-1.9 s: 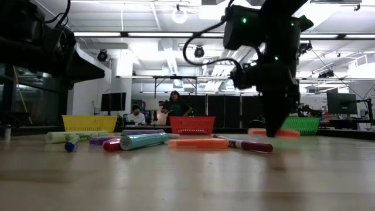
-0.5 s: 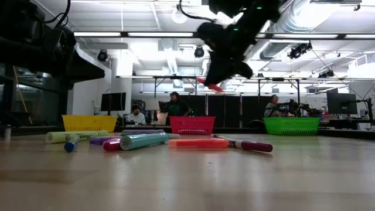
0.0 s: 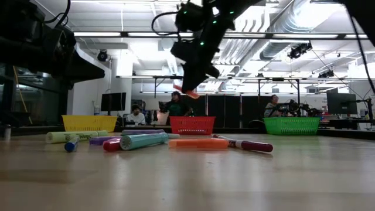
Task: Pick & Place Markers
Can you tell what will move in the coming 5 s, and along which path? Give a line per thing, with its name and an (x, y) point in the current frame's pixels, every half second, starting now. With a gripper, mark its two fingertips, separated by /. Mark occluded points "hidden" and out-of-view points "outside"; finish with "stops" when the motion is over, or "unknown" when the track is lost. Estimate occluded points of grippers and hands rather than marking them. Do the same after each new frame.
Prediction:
orange highlighter: (186, 92) (191, 101) (196, 109) (198, 118) (197, 125) (196, 129) stops
robot's right gripper: (184, 92)/(185, 92) (190, 94)/(190, 94) (198, 105)/(198, 104) (198, 118)/(199, 118) (197, 121)/(197, 120) (195, 124)/(195, 123) (195, 124)/(195, 123) (195, 124)/(195, 123) (194, 117)/(196, 115) (194, 107)/(202, 106) (192, 92)/(204, 92)

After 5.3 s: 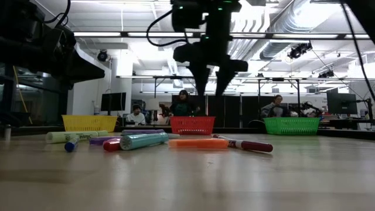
gray marker with red cap: (227, 139) (227, 139) (227, 139) (227, 139) (228, 139) (230, 139) (232, 139) (232, 139) (232, 136) (232, 127) (196, 85)
robot's left gripper: (104, 77)/(103, 75) (104, 77)/(103, 75) (104, 77)/(103, 75) (104, 77)/(103, 75) (104, 77)/(103, 75) (104, 77)/(103, 75) (104, 77)/(103, 75) (104, 77)/(103, 75) (104, 77)/(103, 75) (104, 75)/(104, 73) (107, 58)/(107, 54)
robot's right gripper: (202, 99)/(216, 99) (218, 118)/(235, 120) (214, 133)/(233, 135) (218, 147)/(236, 147) (224, 158)/(242, 157) (229, 159)/(241, 158) (234, 159)/(239, 159) (236, 158)/(237, 158) (240, 142)/(240, 142) (234, 131)/(235, 131) (192, 84)/(192, 84)

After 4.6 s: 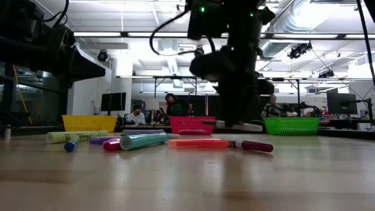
gray marker with red cap: (232, 125) (187, 74) (158, 33) (150, 12) (148, 10) (148, 11) (147, 12) (147, 13) (144, 18) (134, 38) (119, 62)
robot's left gripper: (105, 75)/(105, 72) (107, 50)/(107, 45) (108, 32)/(101, 10) (122, 18)/outside (150, 15)/outside (163, 12)/outside (163, 7)/(163, 4) (163, 6)/(163, 4) (162, 7)/(163, 5) (150, 37)/(150, 36) (130, 64)/(131, 63)
robot's right gripper: (229, 127)/(230, 127) (185, 74)/(185, 74) (157, 33)/(157, 33) (149, 11)/(149, 12) (148, 9)/(148, 10) (147, 11)/(147, 11) (146, 10)/(147, 10) (146, 9)/(147, 11) (151, 7)/(156, 20) (189, 36)/(195, 45) (200, 45)/(206, 52)

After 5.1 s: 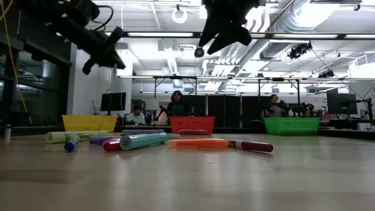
gray marker with red cap: (116, 66) (104, 80) (94, 95) (94, 101) (93, 107) (91, 109) (90, 109) hidden hidden hidden hidden
robot's left gripper: (125, 68)/(126, 67) (108, 83)/(109, 82) (89, 100)/(90, 99) (88, 109)/(89, 109) (87, 114)/(88, 113) (87, 114)/(88, 113) (88, 114)/(89, 113) (87, 115)/(89, 113) (87, 116)/(93, 111) (102, 103)/(109, 97) (112, 80)/(119, 73)

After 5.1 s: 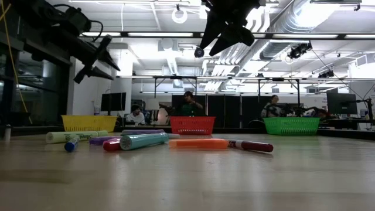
robot's left gripper: (115, 78)/(121, 70) (94, 95)/(104, 88) (83, 95)/(93, 90) (87, 92)/(89, 88) (64, 116)/(76, 115) (69, 123)/(84, 121) (64, 127)/(80, 126) (54, 138)/(71, 138) (57, 140)/(70, 141) (67, 141)/(69, 141) (82, 129)/(83, 129)
robot's right gripper: (201, 48)/(208, 53) (201, 48)/(208, 53) (201, 47)/(208, 53) (203, 48)/(209, 54) (204, 48)/(209, 54) (204, 46)/(209, 52) (204, 42)/(209, 48) stops

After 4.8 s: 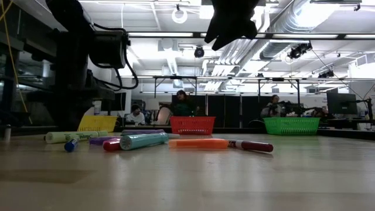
gray marker with dark cap: (68, 137) (97, 110) (113, 85) (105, 100) (104, 105) (104, 106) (105, 104) (106, 101) (108, 100) hidden hidden
robot's left gripper: (69, 138)/(71, 138) (102, 109)/(103, 109) (112, 86)/(112, 86) (100, 99)/(100, 99) (100, 106)/(99, 107) (98, 103)/(97, 104) (99, 101)/(98, 101) (105, 97)/(104, 97) (106, 99)/(106, 100) (114, 105)/(115, 105) (118, 90)/(119, 90)
robot's right gripper: (206, 41)/(212, 48) (209, 44)/(215, 50) (213, 45)/(219, 51) stops

